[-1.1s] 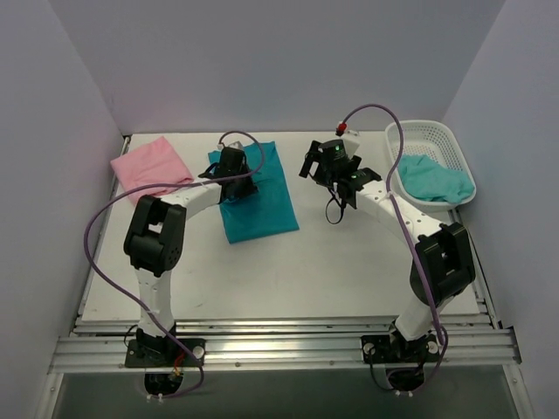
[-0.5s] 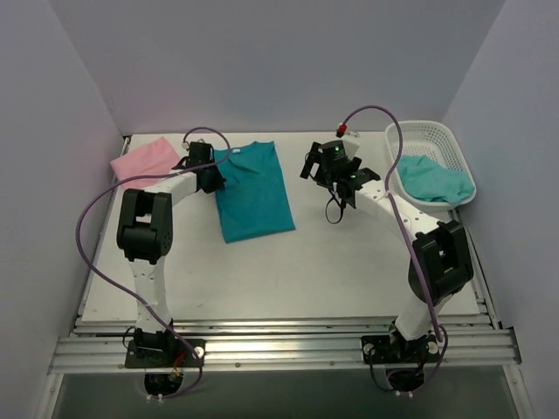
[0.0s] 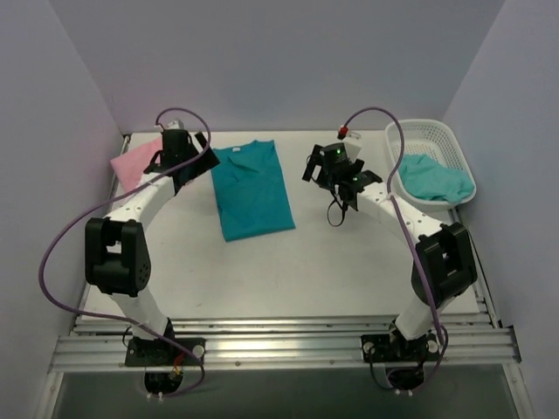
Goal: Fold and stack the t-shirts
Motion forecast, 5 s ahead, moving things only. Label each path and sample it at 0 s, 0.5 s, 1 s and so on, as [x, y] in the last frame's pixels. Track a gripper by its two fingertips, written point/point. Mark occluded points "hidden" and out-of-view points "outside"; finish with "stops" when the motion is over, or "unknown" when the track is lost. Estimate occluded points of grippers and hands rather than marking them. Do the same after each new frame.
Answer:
dark teal t-shirt: [252, 189] [252, 189] [252, 189] [252, 191] [255, 202] [259, 213] [261, 217] [263, 210] [259, 201] [254, 196] [254, 196]
left gripper: [199, 134]/[218, 162] [215, 197]/[235, 222] [221, 216]/[239, 235] [232, 228]/[240, 235] [233, 239]/[238, 245] [233, 250]/[235, 255] [236, 237]/[237, 241] [238, 211]/[240, 216] [226, 162]/[237, 175] [206, 113]/[228, 139] [208, 145]/[235, 171]
right gripper: [305, 179]/[322, 185] [301, 212]/[318, 218] [272, 226]/[289, 230] [273, 226]/[287, 231] [283, 237]/[293, 242] [294, 249]/[298, 254] [297, 239]/[300, 243] [292, 209]/[296, 214] [285, 176]/[294, 181] [285, 146]/[301, 154] [304, 145]/[323, 155]

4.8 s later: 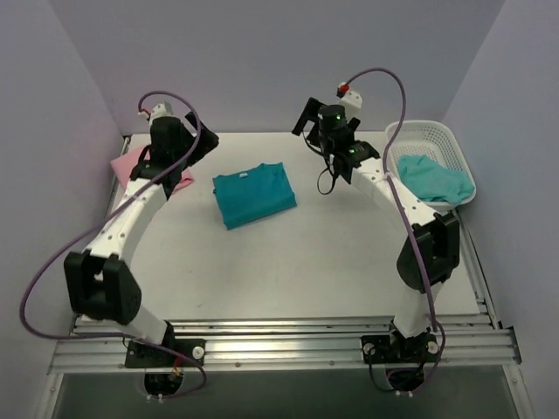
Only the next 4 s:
dark teal t-shirt: [254, 196] [254, 196] [254, 196] [254, 190] [242, 168] [235, 158] [193, 163] [169, 168] [166, 169]
left gripper: [190, 113]/[218, 141] [246, 215]/[274, 237] [255, 209]/[293, 228] [238, 193]/[279, 206] [227, 179]/[232, 185] [215, 138]/[218, 143] [172, 144]/[174, 149] [138, 132]/[149, 147] [153, 111]/[173, 144]
right gripper: [294, 133]/[313, 142] [326, 173]/[346, 184] [344, 182]/[364, 193] [354, 186]/[374, 198] [364, 188]/[384, 202] [367, 195]/[387, 209] [364, 202]/[384, 215] [361, 209]/[381, 221] [361, 214]/[381, 226]

